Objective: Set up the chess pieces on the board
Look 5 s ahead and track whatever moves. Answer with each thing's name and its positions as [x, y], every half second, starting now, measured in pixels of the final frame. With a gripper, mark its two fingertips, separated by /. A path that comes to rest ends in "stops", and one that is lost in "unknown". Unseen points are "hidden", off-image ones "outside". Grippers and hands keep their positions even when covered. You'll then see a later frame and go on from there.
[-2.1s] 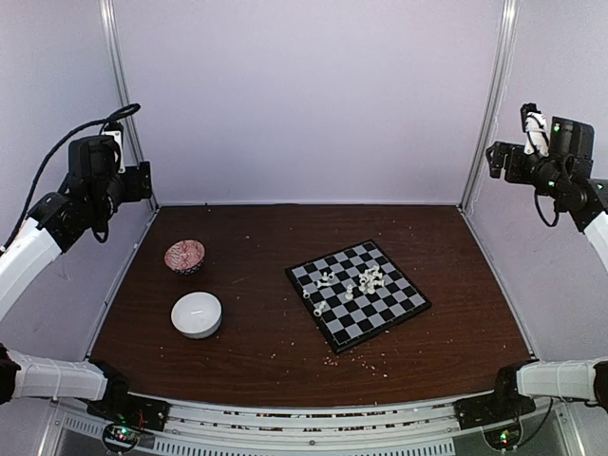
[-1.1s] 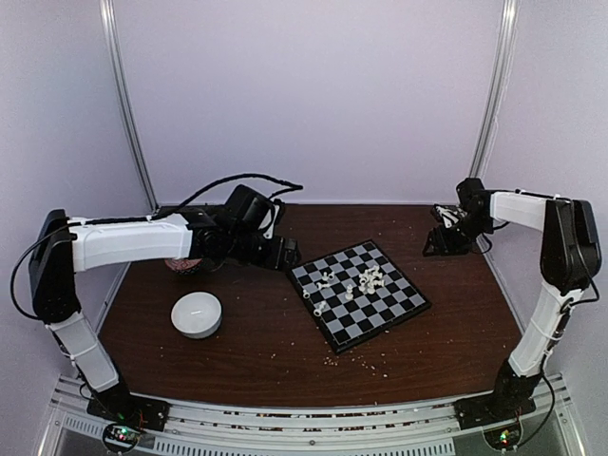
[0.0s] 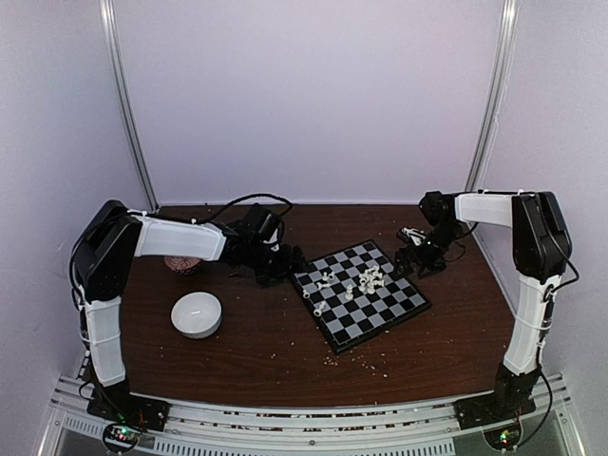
black and grey chessboard: [357, 294] [357, 294] [350, 299] [346, 304] stops
tall white chess piece: [349, 293] [349, 293] [337, 297] [329, 300] stops
white chess bishop: [371, 289] [371, 289] [360, 296] [352, 303] stops
tall white chess piece: [320, 309] [320, 309] [309, 310] [298, 308] [294, 304] stops
small white chess pawn: [306, 294] [306, 294] [296, 291] [289, 288] [289, 287] [289, 287] [289, 287] [289, 287] [289, 287] [289, 287] hidden
robot's left gripper: [284, 280]/[310, 269] [285, 285]/[310, 274] [289, 288]/[311, 278] [286, 294]/[307, 285] [264, 258]/[289, 256] [299, 255]/[316, 268] [317, 280]/[330, 293] [324, 280]/[335, 293] [319, 291]/[328, 301] [323, 291]/[331, 300] [327, 293]/[330, 297]
robot's right gripper: [394, 279]/[419, 277] [388, 280]/[410, 283] [383, 295]/[403, 296] [379, 304]/[399, 303] [400, 285]/[419, 280] [416, 284]/[432, 268] [414, 290]/[429, 270] stops

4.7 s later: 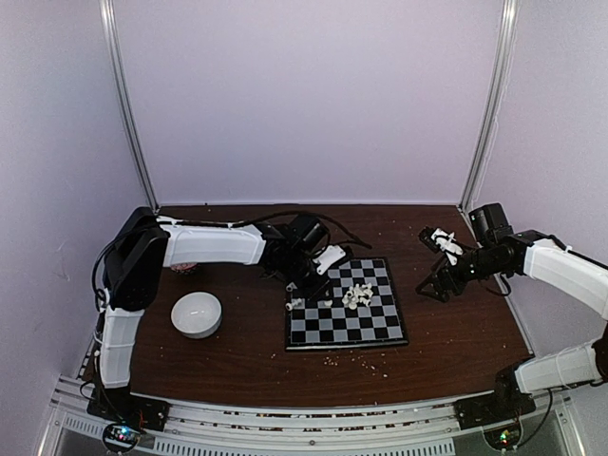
tall white chess piece: [329, 300] [333, 306] [340, 318] [348, 331] [341, 332] stops
robot's left gripper: [326, 292]/[331, 298] [328, 297]/[330, 300] [344, 314]/[345, 318] [349, 328]/[350, 331] [343, 330]/[343, 333] [339, 326]/[342, 335] [334, 296]/[340, 313] [282, 260]/[297, 266] [286, 266]/[301, 267] [283, 261]/[298, 261] [281, 264]/[296, 265]
robot's right gripper: [417, 290]/[432, 270] [417, 290]/[432, 270] [417, 290]/[432, 270] [417, 291]/[432, 271] [417, 291]/[432, 271] [417, 291]/[432, 271] [417, 292]/[432, 272] [388, 271]/[398, 251] [363, 290]/[369, 278] [355, 302]/[360, 292] [354, 304]/[357, 296]

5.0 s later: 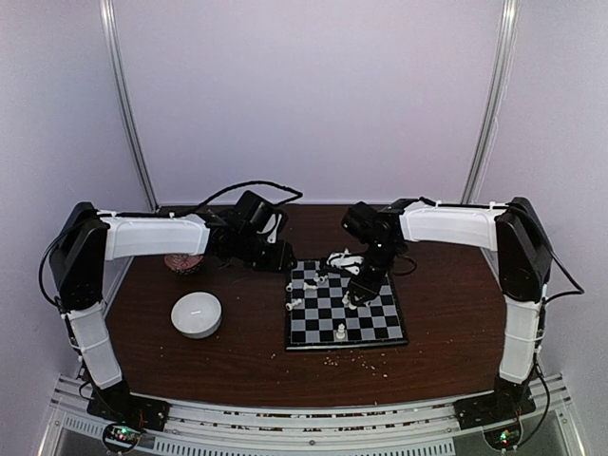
white chess bishop: [352, 303] [352, 303] [358, 302] [364, 314] [367, 329] stops
robot's left gripper: [281, 264]/[296, 265] [280, 266]/[295, 266] [280, 266]/[295, 266] [278, 266]/[293, 268] [277, 266]/[292, 268] [277, 267]/[292, 268] [277, 267]/[293, 268] [278, 267]/[293, 268] [278, 268]/[294, 269] [279, 268]/[294, 270] [278, 272]/[292, 277]
robot's right gripper: [354, 304]/[357, 297] [351, 303]/[353, 299] [353, 300]/[354, 297] [369, 325]/[370, 322] [366, 331]/[366, 328] [365, 331]/[366, 328] [366, 331]/[366, 328] [368, 332]/[368, 329] [367, 332]/[368, 329] [368, 336]/[370, 322] [386, 279]/[391, 266]

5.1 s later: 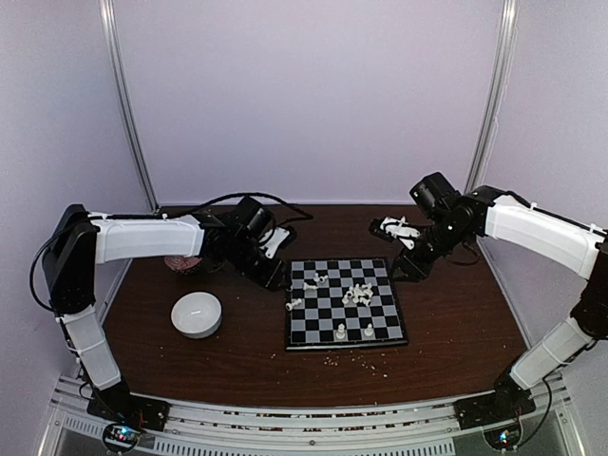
tall white chess piece: [294, 304] [294, 304] [294, 304] [295, 304] [295, 299] [313, 284] [323, 282] [325, 283] [327, 283] [336, 294] [346, 309]
robot's left gripper: [278, 279]/[291, 286] [287, 298]/[298, 310] [286, 302]/[294, 311] [288, 305]/[293, 311] [289, 304]/[293, 308] [307, 282]/[311, 286] [320, 288]/[323, 293] [326, 288]/[329, 293] [325, 287]/[331, 295] [304, 297]/[312, 307] [269, 283]/[280, 290]
robot's right gripper: [389, 279]/[395, 268] [386, 285]/[392, 274] [386, 289]/[392, 278] [386, 289]/[392, 278] [386, 288]/[392, 278] [358, 272]/[365, 274] [336, 282]/[339, 289] [331, 286]/[333, 290] [331, 287]/[332, 289] [346, 287]/[347, 287] [374, 314]/[374, 310]

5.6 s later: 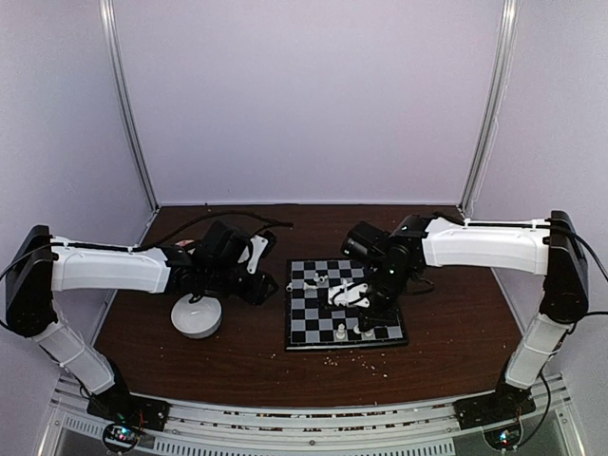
robot's left gripper: [264, 282]/[276, 288] [264, 281]/[277, 287] [263, 284]/[276, 289] [264, 284]/[276, 289] [264, 283]/[279, 289] [284, 272]/[297, 282] [273, 282]/[287, 289] [278, 281]/[292, 285] [281, 284]/[295, 288] [284, 289]/[294, 291] [286, 289]/[291, 291]
robot's right gripper: [362, 330]/[362, 325] [359, 336]/[358, 332] [359, 335]/[359, 331] [359, 338]/[358, 326] [369, 322]/[367, 302] [408, 308]/[413, 296] [402, 299]/[408, 287] [401, 301]/[406, 290] stops

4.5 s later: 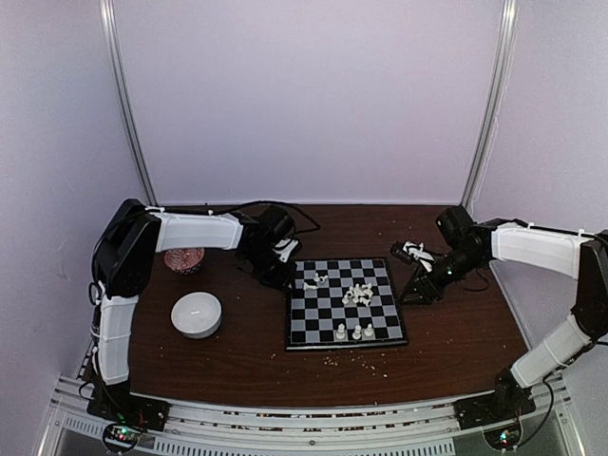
small white chess pawn: hidden hidden hidden [331, 300] hidden hidden hidden hidden hidden [348, 292] [384, 305]
robot's left gripper: [284, 289]/[294, 291] [286, 289]/[291, 291] [290, 291]/[293, 294] [326, 304]/[329, 308] [330, 300]/[333, 304] [334, 301]/[337, 305] [336, 302]/[339, 306] [337, 303]/[341, 307] [332, 297]/[340, 309] [296, 288]/[306, 299] [288, 279]/[300, 288]
robot's right gripper: [399, 302]/[404, 292] [399, 300]/[404, 291] [391, 294]/[395, 287] [353, 292]/[356, 296] [339, 300]/[342, 306] [339, 298]/[340, 305] [340, 299]/[340, 306] [341, 300]/[341, 303] [341, 296]/[341, 297] [348, 286]/[348, 287] [390, 303]/[391, 301]

